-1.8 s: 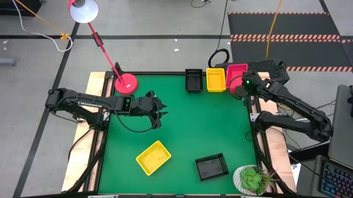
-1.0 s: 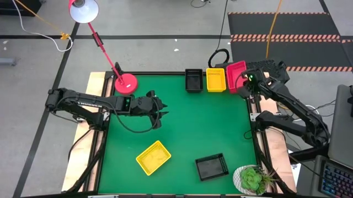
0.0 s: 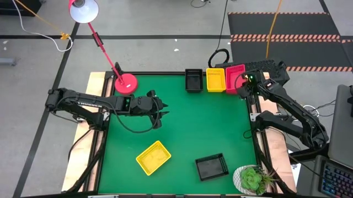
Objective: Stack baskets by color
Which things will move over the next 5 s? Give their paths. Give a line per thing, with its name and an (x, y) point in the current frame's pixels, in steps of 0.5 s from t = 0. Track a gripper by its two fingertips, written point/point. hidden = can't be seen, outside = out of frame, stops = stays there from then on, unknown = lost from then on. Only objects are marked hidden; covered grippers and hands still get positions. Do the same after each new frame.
robot's right gripper: (241, 86)/(240, 86) (240, 88)/(240, 87) (242, 88)/(242, 87) (242, 85)/(242, 85) (242, 88)/(242, 87) (244, 88)/(245, 84) (237, 94)/(237, 93) (236, 96)/(236, 96) (237, 94)/(237, 94) (241, 90)/(241, 90) (239, 92)/(239, 92)

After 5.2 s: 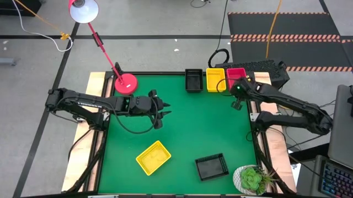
robot's left gripper: (170, 106)/(171, 111) (170, 106)/(171, 111) (171, 108)/(172, 113) (171, 117)/(171, 123) (166, 140)/(165, 146) (160, 158)/(159, 165) (155, 168)/(153, 177) (150, 168)/(146, 179) (145, 165)/(141, 176) (145, 168)/(142, 174) (146, 168)/(145, 170)
robot's right gripper: (236, 92)/(236, 92) (219, 101)/(219, 101) (215, 119)/(215, 119) (210, 138)/(210, 138) (209, 140)/(209, 140) (208, 140)/(208, 140) (206, 142)/(206, 142) stops

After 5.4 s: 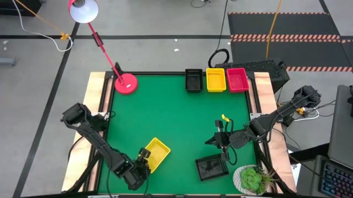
yellow plastic basket: (153, 156) (156, 150) (170, 130) (180, 109) (181, 108) (182, 109) (184, 110) (190, 113) stops
robot's left gripper: (148, 165)/(146, 169) (151, 164)/(151, 165) (170, 143)/(170, 143) (182, 121)/(182, 121) (184, 124)/(184, 125) (185, 123)/(185, 124) (186, 123)/(186, 123) (190, 126)/(190, 126) (194, 127)/(194, 128) (194, 127)/(193, 133) (189, 124)/(190, 132)
robot's right gripper: (205, 143)/(205, 143) (205, 143)/(205, 143) (197, 135)/(197, 135) (194, 136)/(194, 135) (194, 136)/(195, 130) (192, 132)/(193, 124) (192, 131)/(193, 123) (193, 131)/(193, 124) (194, 128)/(194, 126) stops

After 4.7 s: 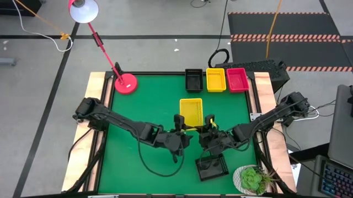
yellow plastic basket: (191, 114) (191, 116) (193, 117) (201, 108) (210, 96) (213, 81) (215, 73) stops
robot's left gripper: (193, 127)/(193, 135) (184, 121)/(185, 129) (177, 113)/(178, 118) (174, 110)/(176, 114) (175, 113)/(175, 117) stops
robot's right gripper: (194, 127)/(194, 127) (194, 127)/(194, 127) (196, 130)/(196, 130) (207, 124)/(207, 124) (215, 109)/(215, 109) (218, 94)/(219, 94) (218, 85)/(218, 85) (219, 81)/(219, 81) stops

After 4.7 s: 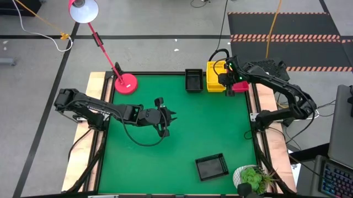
robot's left gripper: (176, 113)/(177, 117) (176, 113)/(177, 117) (176, 113)/(177, 117) (176, 114)/(177, 118) (177, 114)/(177, 118) (177, 114)/(177, 118) (177, 114)/(177, 118) (179, 114)/(179, 119) (179, 115)/(180, 120) (179, 124)/(179, 129) (176, 146)/(175, 151)
robot's right gripper: (219, 82)/(219, 82) (219, 82)/(219, 82) (220, 83)/(220, 83) (219, 83)/(219, 82) (219, 83)/(219, 81) (220, 85)/(220, 80) (218, 86)/(219, 79) (217, 91)/(218, 84) (216, 106)/(217, 98) (212, 135)/(211, 126) (211, 149)/(210, 140)

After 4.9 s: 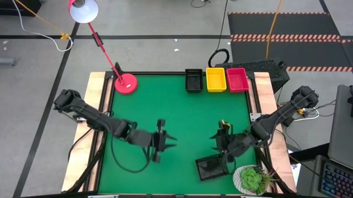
black plastic basket: (212, 167) (212, 167) (212, 167) (212, 167) (212, 167) (211, 162) (204, 146) (195, 128) (193, 120) stops
robot's left gripper: (178, 140)/(177, 144) (178, 165)/(174, 175) (192, 172)/(189, 179) (200, 170)/(196, 178) (200, 169)/(195, 175) (200, 167)/(198, 169) (197, 162)/(197, 163) (190, 140)/(190, 140) (190, 132)/(190, 132) stops
robot's right gripper: (211, 147)/(210, 138) (212, 151)/(210, 142) (212, 151)/(210, 142) (212, 151)/(210, 142) (212, 151)/(210, 142) (212, 151)/(211, 142) (212, 151)/(210, 142) (206, 142)/(206, 133) (198, 137)/(199, 129) (193, 136)/(194, 130) (193, 134)/(193, 133)

